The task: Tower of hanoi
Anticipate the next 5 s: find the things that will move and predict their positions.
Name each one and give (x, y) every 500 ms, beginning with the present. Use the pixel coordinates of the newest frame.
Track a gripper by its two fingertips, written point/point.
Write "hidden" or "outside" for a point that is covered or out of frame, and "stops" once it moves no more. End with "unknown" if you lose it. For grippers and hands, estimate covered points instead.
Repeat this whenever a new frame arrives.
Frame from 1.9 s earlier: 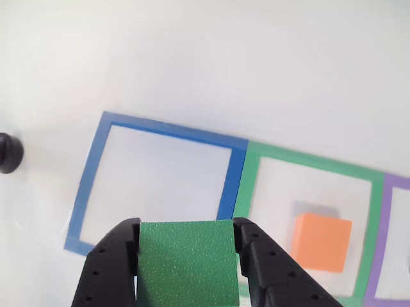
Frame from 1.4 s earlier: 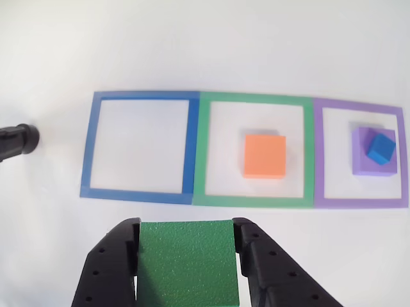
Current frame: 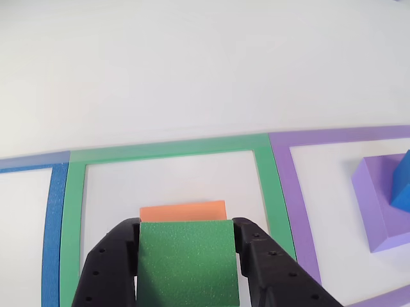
green cube: (187, 269) (187, 269) (186, 270) (176, 255) (154, 213) (120, 166) (77, 154) (14, 247) hidden hidden hidden
small blue cube: (409, 183) (409, 215) hidden (385, 204) (323, 168) (243, 118) (195, 84) (159, 148) (159, 220) (173, 241) (181, 244)
large purple block: (400, 201) (409, 230) (409, 233) (384, 218) (320, 176) (243, 123) (198, 90) (167, 158) (168, 232) (181, 253) (187, 255)
black two-finger gripper: (138, 221)/(234, 220) (138, 221)/(234, 220) (132, 221)/(233, 220) (138, 221)/(233, 220) (179, 222)/(233, 220) (205, 223)/(233, 220) (157, 220)/(233, 220) (103, 222)/(233, 220) (80, 224)/(233, 220) (78, 224)/(233, 220) (84, 223)/(233, 220)

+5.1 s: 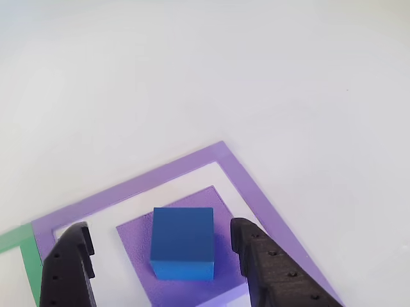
green cube: hidden hidden hidden hidden (145, 175) (196, 142) (213, 175) (195, 242) (190, 264) (191, 269) (192, 263)
small blue cube: (183, 244) (193, 240) (200, 239) stops
large purple block: (188, 255) (188, 252) (189, 252) (218, 225) (279, 139) (326, 125) (366, 164) (383, 217) (386, 233) (393, 237) (397, 228)
black two-finger gripper: (85, 223)/(233, 220) (136, 222)/(233, 220) (166, 221)/(234, 220) stops

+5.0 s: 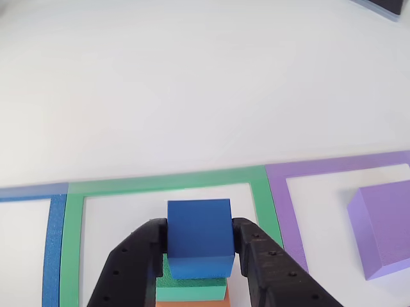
green cube: (192, 263) (186, 269) (143, 224) (100, 180) (58, 182) (26, 240) hidden hidden hidden hidden hidden
small blue cube: (200, 239) (199, 245) (149, 207) (100, 169) (52, 175) (15, 231) hidden hidden hidden hidden hidden
large purple block: (397, 228) (395, 239) (315, 181) (236, 123) (183, 112) (169, 162) (144, 185) (120, 207) (119, 225) (133, 239) (145, 242)
black two-finger gripper: (166, 221)/(234, 220) (90, 223)/(233, 220) (134, 223)/(233, 220) (179, 223)/(233, 220) (167, 223)/(233, 220) (85, 224)/(233, 220) (54, 230)/(233, 220) (24, 237)/(233, 220) (12, 239)/(233, 220) (12, 239)/(233, 220) (15, 238)/(233, 220)

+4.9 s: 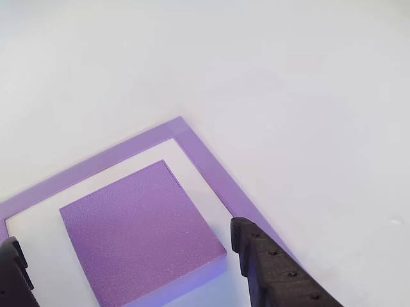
green cube: hidden hidden hidden hidden hidden hidden hidden (129, 299) hidden (306, 228) (375, 249)
small blue cube: hidden hidden hidden hidden hidden hidden hidden (126, 297) (225, 209) (307, 221) hidden
large purple block: (145, 240) (145, 236) (144, 219) (149, 209) (154, 204) (159, 205) stops
black two-finger gripper: (14, 239)/(233, 220) (21, 236)/(233, 220) (38, 233)/(233, 220) (64, 228)/(234, 220) (83, 224)/(235, 220) (86, 223)/(235, 220) stops

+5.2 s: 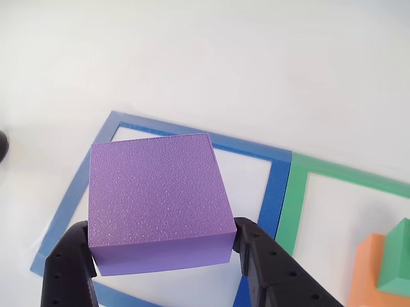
green cube: (409, 260) hidden hidden hidden (379, 289) (300, 243) (247, 176) (204, 161) (157, 195) (135, 227) (148, 252)
small blue cube: hidden hidden hidden hidden hidden (316, 242) (256, 171) (211, 153) (161, 180) (138, 205) (153, 228)
large purple block: (160, 205) (160, 205) (163, 238) (166, 271) (157, 269) (128, 213) (117, 169) (66, 170) (17, 220) (0, 256) (0, 278)
black two-finger gripper: (87, 223)/(235, 220) (87, 223)/(235, 220) (76, 225)/(234, 220) (64, 227)/(233, 220) (93, 226)/(233, 220) (181, 221)/(233, 220) (206, 223)/(233, 220) (149, 222)/(233, 220) (78, 224)/(233, 220) (67, 226)/(233, 220) (71, 225)/(233, 220)

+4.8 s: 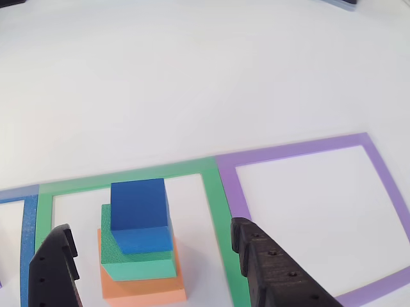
green cube: (138, 242) (163, 267) (177, 284) (193, 265) (199, 274) (210, 261) (246, 155) (304, 166) (371, 278) (405, 306) hidden
small blue cube: (141, 216) (171, 245) (190, 261) (200, 241) (201, 247) stops
large purple block: (0, 272) (0, 288) (0, 295) (0, 279) (1, 283) (20, 258) (96, 149) (139, 145) (146, 241) (171, 273) (181, 268)
black two-finger gripper: (67, 226)/(233, 220) (78, 224)/(233, 220) (102, 221)/(233, 220) (137, 220)/(234, 220) (165, 221)/(234, 220) stops

